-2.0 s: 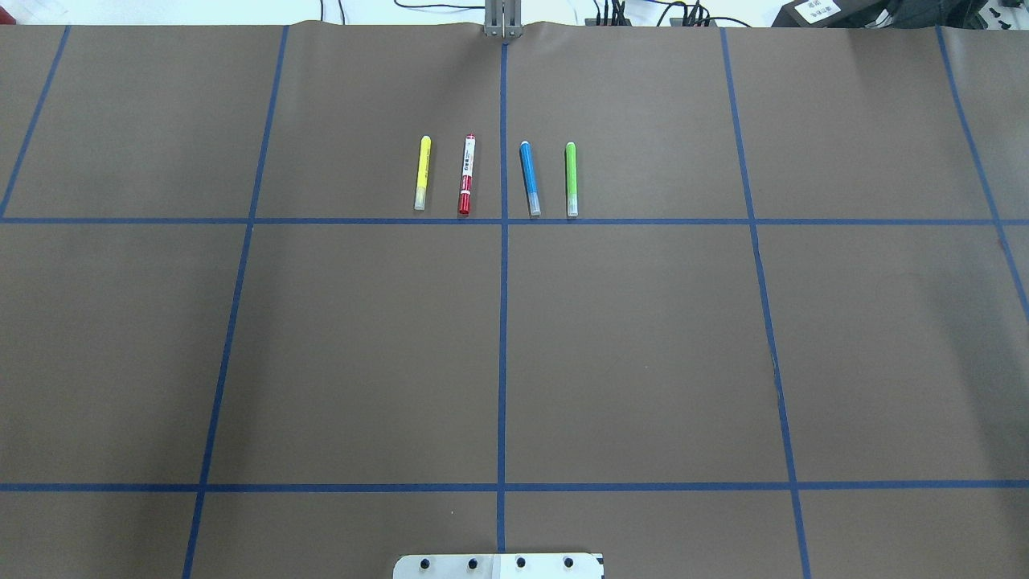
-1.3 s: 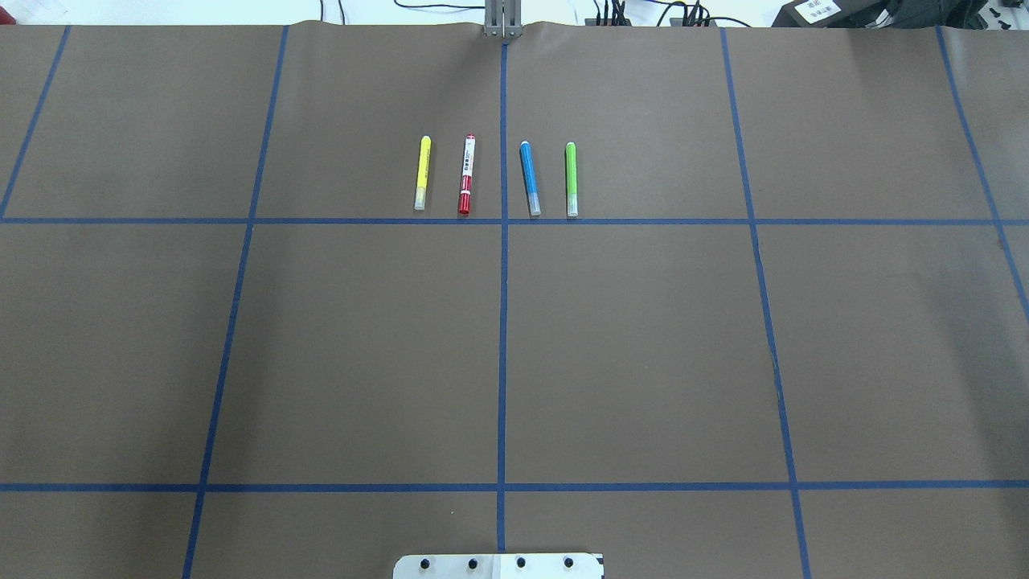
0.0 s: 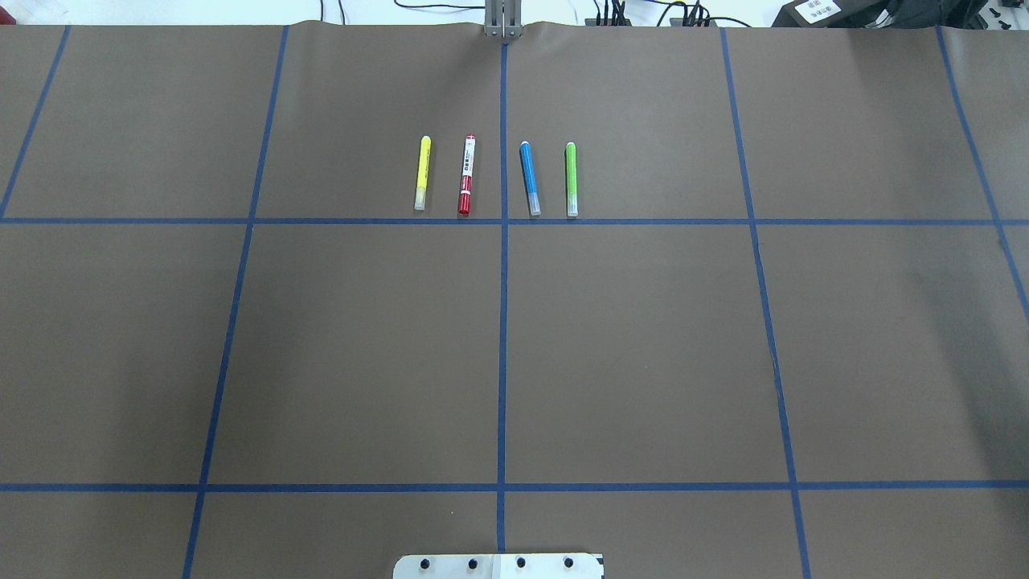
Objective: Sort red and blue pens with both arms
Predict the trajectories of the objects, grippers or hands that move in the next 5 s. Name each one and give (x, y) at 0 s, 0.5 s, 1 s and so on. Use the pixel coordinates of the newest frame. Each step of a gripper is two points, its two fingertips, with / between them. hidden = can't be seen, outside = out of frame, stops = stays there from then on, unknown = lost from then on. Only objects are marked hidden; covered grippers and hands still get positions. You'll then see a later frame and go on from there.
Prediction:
robot's left gripper: outside outside (73, 141)/(123, 156) (251, 154)/(302, 164) (351, 169)/(404, 179) (408, 167)/(461, 177) (435, 178)/(486, 190) (469, 204)/(505, 210) (463, 190)/(498, 196) (455, 183)/(489, 189) (450, 193)/(483, 199)
robot's right gripper: outside outside (940, 166)/(988, 145) (861, 164)/(913, 147) (852, 168)/(904, 151) (850, 170)/(902, 153) stops

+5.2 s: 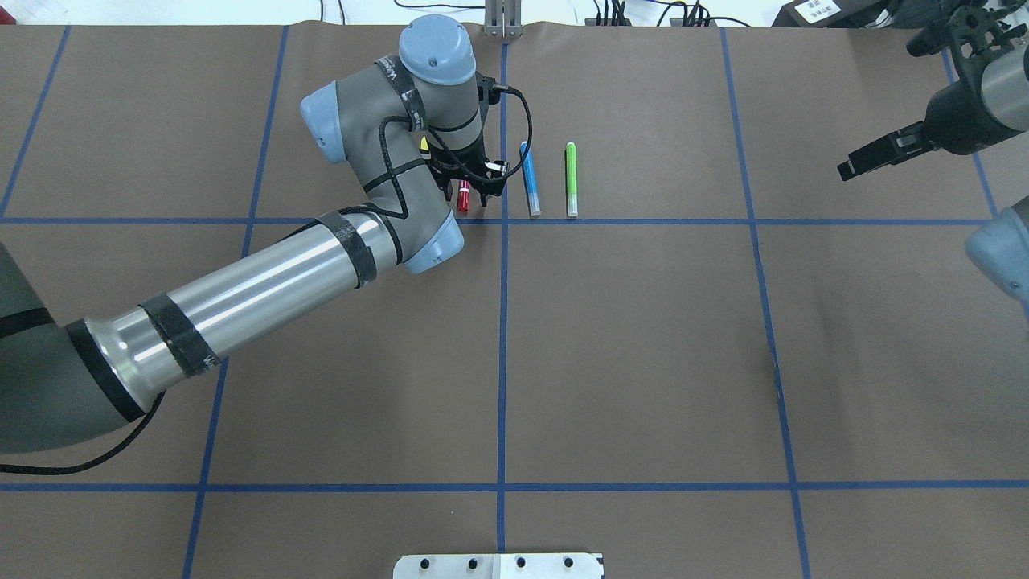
red and white marker pen: (466, 174) (466, 174) (467, 173) (479, 167) (486, 162) (442, 175) (289, 186) (180, 193) hidden hidden hidden
robot's left gripper: (452, 197)/(484, 202) (456, 204)/(479, 208) (454, 207)/(475, 211) (463, 210)/(474, 212) (481, 198)/(492, 199) (431, 215)/(443, 216) (292, 246)/(305, 249) (91, 246)/(104, 250) outside outside outside

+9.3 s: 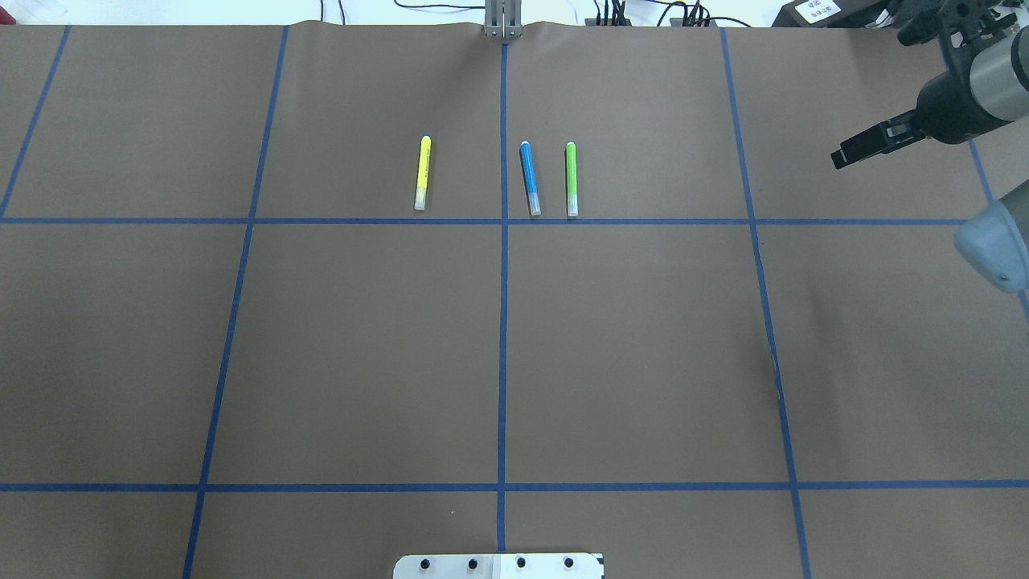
robot's right gripper: (835, 161)/(888, 143) (836, 163)/(890, 144) (837, 164)/(890, 147) (832, 163)/(886, 148) (768, 165)/(822, 156) (659, 168)/(718, 163) (535, 166)/(594, 164) (503, 186)/(560, 183) (508, 201)/(560, 197) (521, 208)/(546, 206) (524, 209)/(545, 207)

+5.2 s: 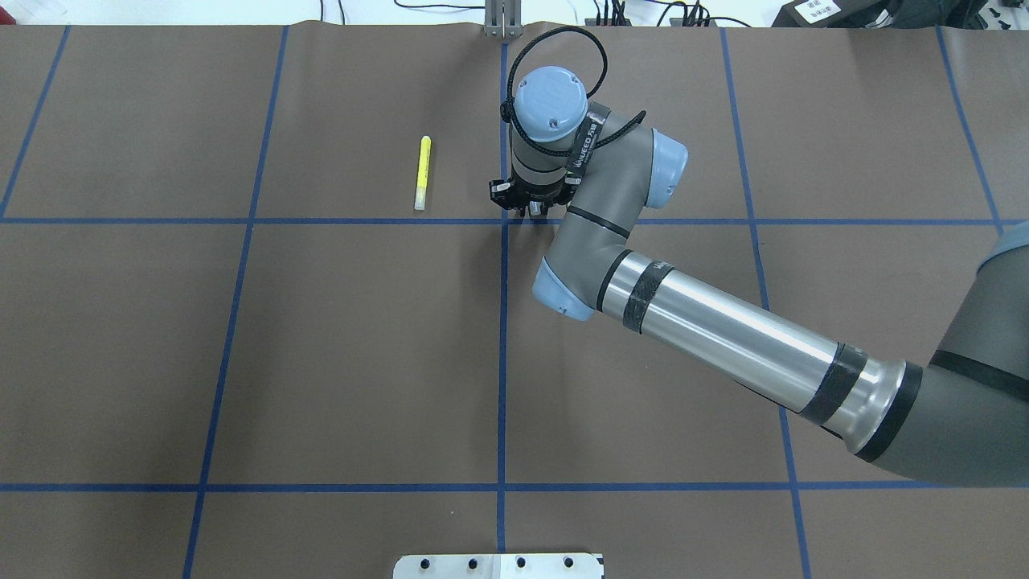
blue pen: (529, 179) (526, 164) (523, 149) (548, 120) (637, 87) (778, 83) (920, 123) hidden hidden hidden hidden
robot's right gripper: (525, 209)/(544, 207) (528, 207)/(537, 206) (520, 194)/(530, 193) (534, 159)/(544, 159) (626, 118)/(637, 119) (768, 119)/(779, 121) (916, 169)/(928, 171) outside outside outside outside

